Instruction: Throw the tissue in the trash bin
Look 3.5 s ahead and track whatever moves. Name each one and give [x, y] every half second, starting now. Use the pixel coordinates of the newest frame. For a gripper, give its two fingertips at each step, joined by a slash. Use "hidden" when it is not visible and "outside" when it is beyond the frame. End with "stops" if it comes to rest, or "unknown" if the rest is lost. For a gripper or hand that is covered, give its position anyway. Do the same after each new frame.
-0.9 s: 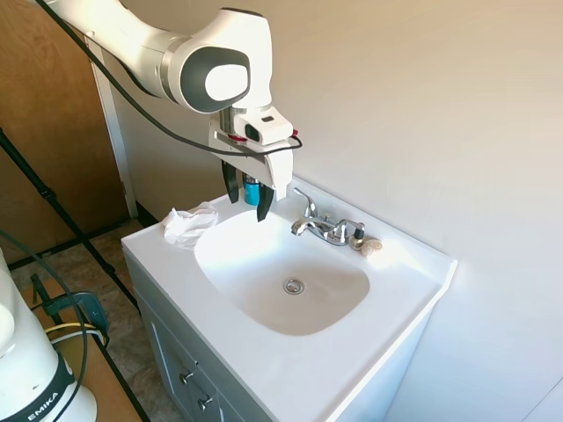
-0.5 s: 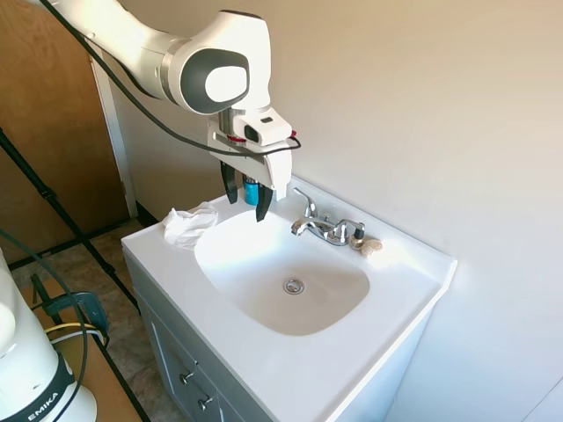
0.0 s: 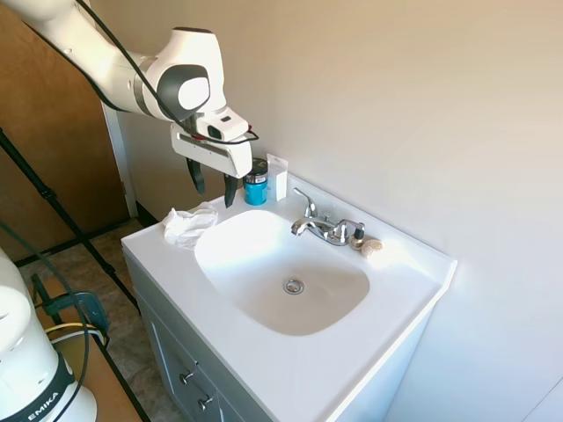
crumpled white tissue: [189, 225] [188, 225] [188, 225] [191, 223] [195, 219] [198, 202] [191, 183] [187, 196]
gripper: [227, 204]/[202, 192] [200, 222]/[177, 212] [195, 233]/[173, 222] [193, 230]/[177, 222] [190, 229]/[182, 224] [192, 203]/[191, 203] [183, 183]/[183, 183] [181, 201]/[181, 201]

